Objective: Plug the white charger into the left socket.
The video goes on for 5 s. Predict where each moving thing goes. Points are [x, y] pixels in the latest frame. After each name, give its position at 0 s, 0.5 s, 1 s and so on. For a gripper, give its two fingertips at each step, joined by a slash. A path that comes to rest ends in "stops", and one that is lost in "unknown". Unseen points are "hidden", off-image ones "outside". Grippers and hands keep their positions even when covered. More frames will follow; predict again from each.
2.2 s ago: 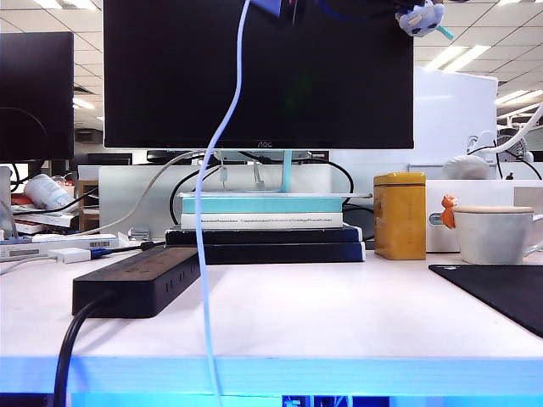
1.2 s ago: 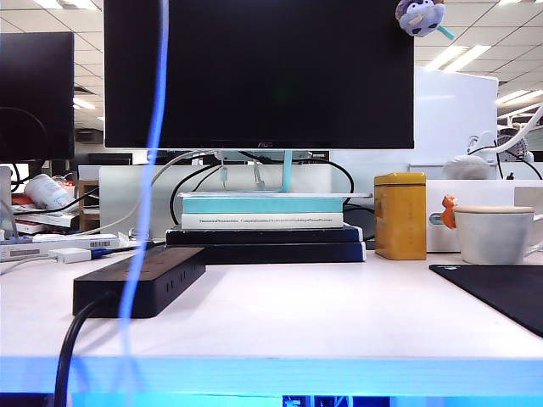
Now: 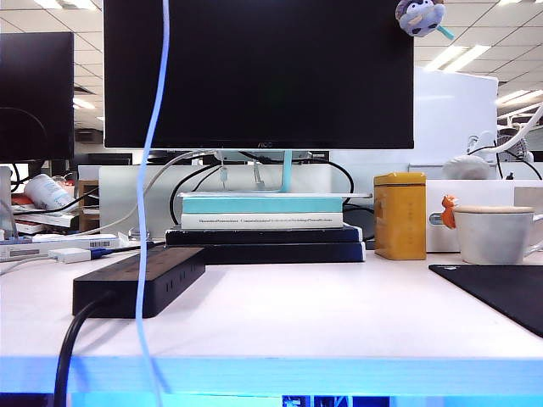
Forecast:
white charger: hidden hidden hidden [177, 107] [157, 154] [148, 201] [152, 214] [151, 220] stops
robot's left gripper: outside outside outside [79, 34]/outside [77, 36]/[112, 2] [76, 40]/[112, 6] [77, 43]/[112, 8] [84, 75]/[122, 42] [125, 168]/[126, 168] [151, 174]/[151, 174] [156, 189]/[156, 189]
robot's right gripper: outside outside outside [165, 91]/[174, 108] [131, 141]/[142, 155] [130, 187]/[142, 195] [134, 203]/[146, 209] [134, 212]/[146, 217] [134, 213]/[146, 217] [134, 215]/[146, 218] [136, 217]/[148, 221]

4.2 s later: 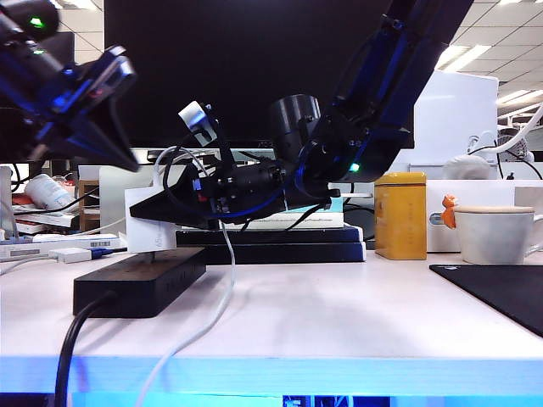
white charger: [150, 220] [152, 220] [155, 220] [152, 220] [152, 221] [149, 224] [141, 226] [130, 226] [123, 224] [116, 222] [118, 222]
black power strip: [141, 281] [141, 281] [140, 281] [140, 281] [140, 281] [128, 282] [115, 283] [106, 283] stops
robot's left gripper: [140, 167]/[140, 167] [150, 184]/[151, 183] [160, 190]/[160, 190] [151, 194]/[151, 194] [151, 199]/[151, 198] [160, 209]/[160, 209] [150, 209]/[150, 209] [133, 198]/[133, 198] [119, 197]/[119, 197] [97, 201]/[97, 201] [118, 195]/[118, 195]
robot's right gripper: [134, 213]/[146, 217] [134, 215]/[146, 219] [138, 218]/[150, 222] [130, 220]/[142, 225] [132, 227]/[144, 230] [130, 231]/[142, 233] [118, 226]/[131, 227] [109, 222]/[123, 224] [103, 214]/[117, 218] [90, 214]/[105, 218] [95, 217]/[109, 220]

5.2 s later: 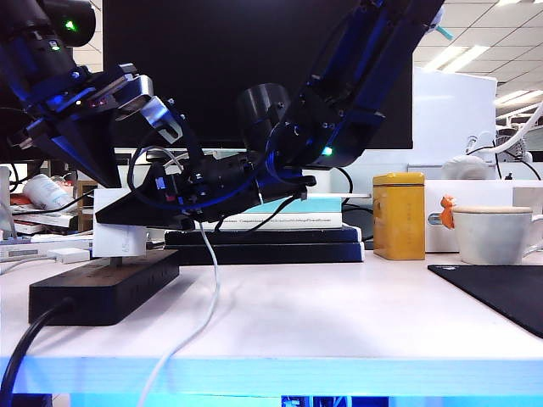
white charger: [120, 222] [120, 223] [119, 223] [119, 227] [120, 233] [123, 232] stops
robot's left gripper: [119, 195]/[119, 195] [117, 196]/[118, 196] [116, 199]/[116, 199] [110, 212]/[111, 211] [114, 204]/[115, 204] [106, 166]/[107, 166] [105, 137]/[105, 136] [98, 139]/[98, 139] [89, 125]/[89, 125] [71, 32]/[72, 32] outside
robot's right gripper: [96, 217]/[110, 220] [95, 219]/[109, 222] [94, 222]/[108, 224] [89, 236]/[103, 235] [73, 255]/[109, 254] [127, 178]/[157, 188] [150, 196]/[180, 217] [110, 168]/[134, 217] [96, 49]/[96, 133] outside outside

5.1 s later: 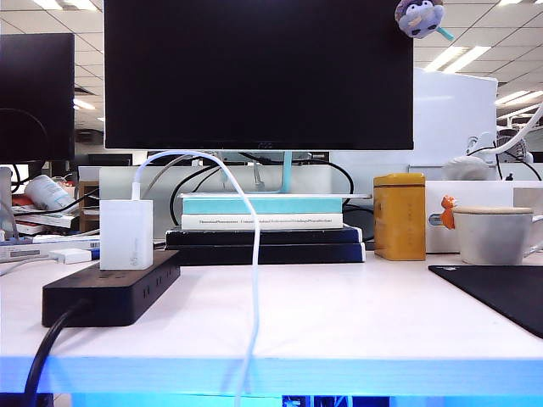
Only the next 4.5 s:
robot's right gripper: outside outside [483, 221]/[485, 221] [515, 276]/[517, 276] [510, 277]/[515, 276] [515, 257]/[520, 256] outside outside outside outside

